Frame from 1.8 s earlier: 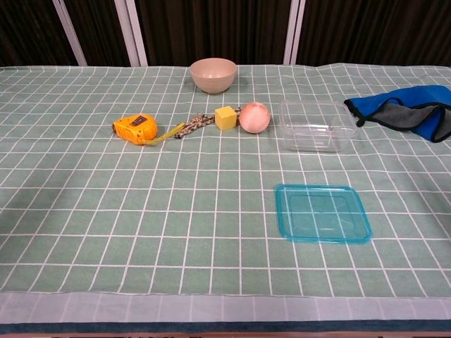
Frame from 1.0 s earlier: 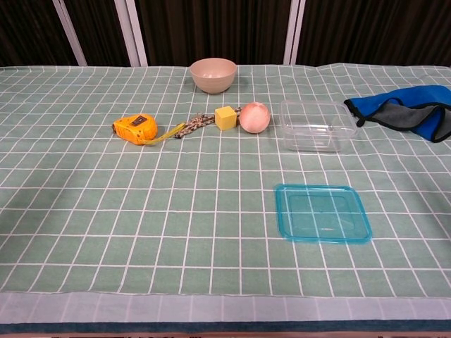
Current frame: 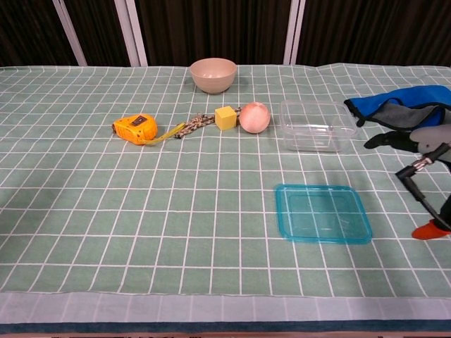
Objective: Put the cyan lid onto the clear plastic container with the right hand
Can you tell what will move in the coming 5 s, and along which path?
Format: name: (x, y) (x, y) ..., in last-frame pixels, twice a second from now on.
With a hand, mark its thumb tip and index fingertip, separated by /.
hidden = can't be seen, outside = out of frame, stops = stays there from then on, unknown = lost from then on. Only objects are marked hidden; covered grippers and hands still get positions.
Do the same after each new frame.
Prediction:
right robot hand: (414, 235)/(366, 146) (359, 234)/(328, 156) (341, 235)/(324, 163) (337, 240)/(327, 173) (328, 245)/(323, 180) (323, 244)/(321, 181) (320, 245)/(320, 182) (318, 246)/(320, 183) (316, 246)/(319, 183) stops

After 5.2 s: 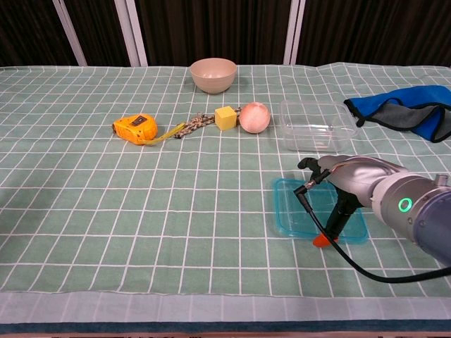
cyan lid: (319, 210) (322, 203) (334, 177) (355, 115) (348, 97) (334, 104) (327, 108) (324, 110) (321, 111) stops
right robot hand: (314, 244)/(319, 180) (318, 238)/(320, 173) (331, 212)/(329, 148) (352, 145)/(347, 89) (344, 121)/(340, 76) (331, 127)/(328, 85) (324, 131)/(321, 90) (320, 131)/(319, 92) (318, 133)/(317, 93) stops

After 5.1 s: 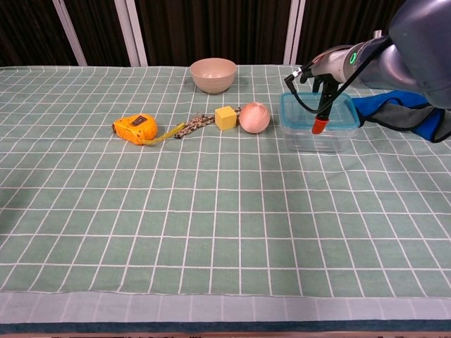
right robot hand: (315, 132)/(315, 92) (315, 134)/(315, 93) (316, 135)/(316, 94) (316, 136)/(316, 95) (317, 137)/(316, 96) (317, 138)/(317, 97) (319, 137)/(318, 96) (320, 138)/(320, 96) (323, 138)/(321, 94) (325, 136)/(321, 89) (327, 125)/(322, 81)

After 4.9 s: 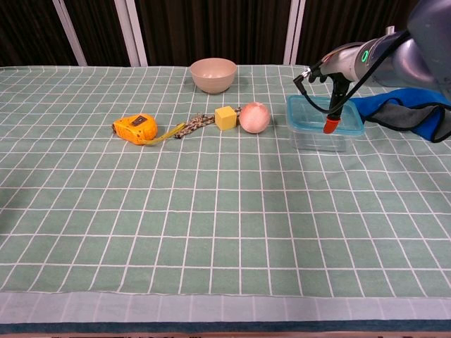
right robot hand: (327, 132)/(322, 82) (328, 94)/(324, 73) (333, 79)/(330, 76) (341, 85)/(341, 83) (354, 98)/(355, 94) (348, 92)/(349, 90) (343, 89)/(343, 86) (338, 98)/(338, 94) (339, 103)/(339, 98) (341, 108)/(341, 103) (341, 107)/(341, 102)

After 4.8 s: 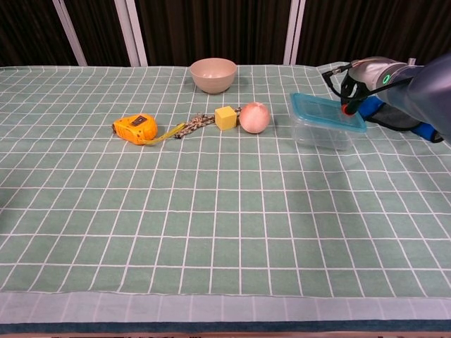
right robot hand: (344, 109)/(344, 104) (337, 105)/(337, 100) (315, 105)/(315, 101) (300, 119)/(299, 113) (299, 125)/(298, 119) (300, 129)/(298, 122) (299, 122)/(298, 115) (299, 103)/(298, 98) (298, 99)/(298, 94) (295, 99)/(295, 95) (292, 100)/(293, 95)

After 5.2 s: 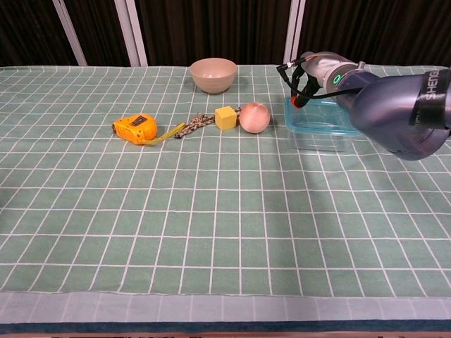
right robot hand: (293, 101)/(294, 96) (294, 104)/(295, 99) (296, 104)/(297, 99) (299, 106)/(300, 100) (305, 108)/(306, 102) (307, 109)/(307, 103) (302, 106)/(303, 101) (298, 102)/(299, 97) (298, 97)/(299, 93) (296, 104)/(296, 98) (296, 104)/(297, 99)

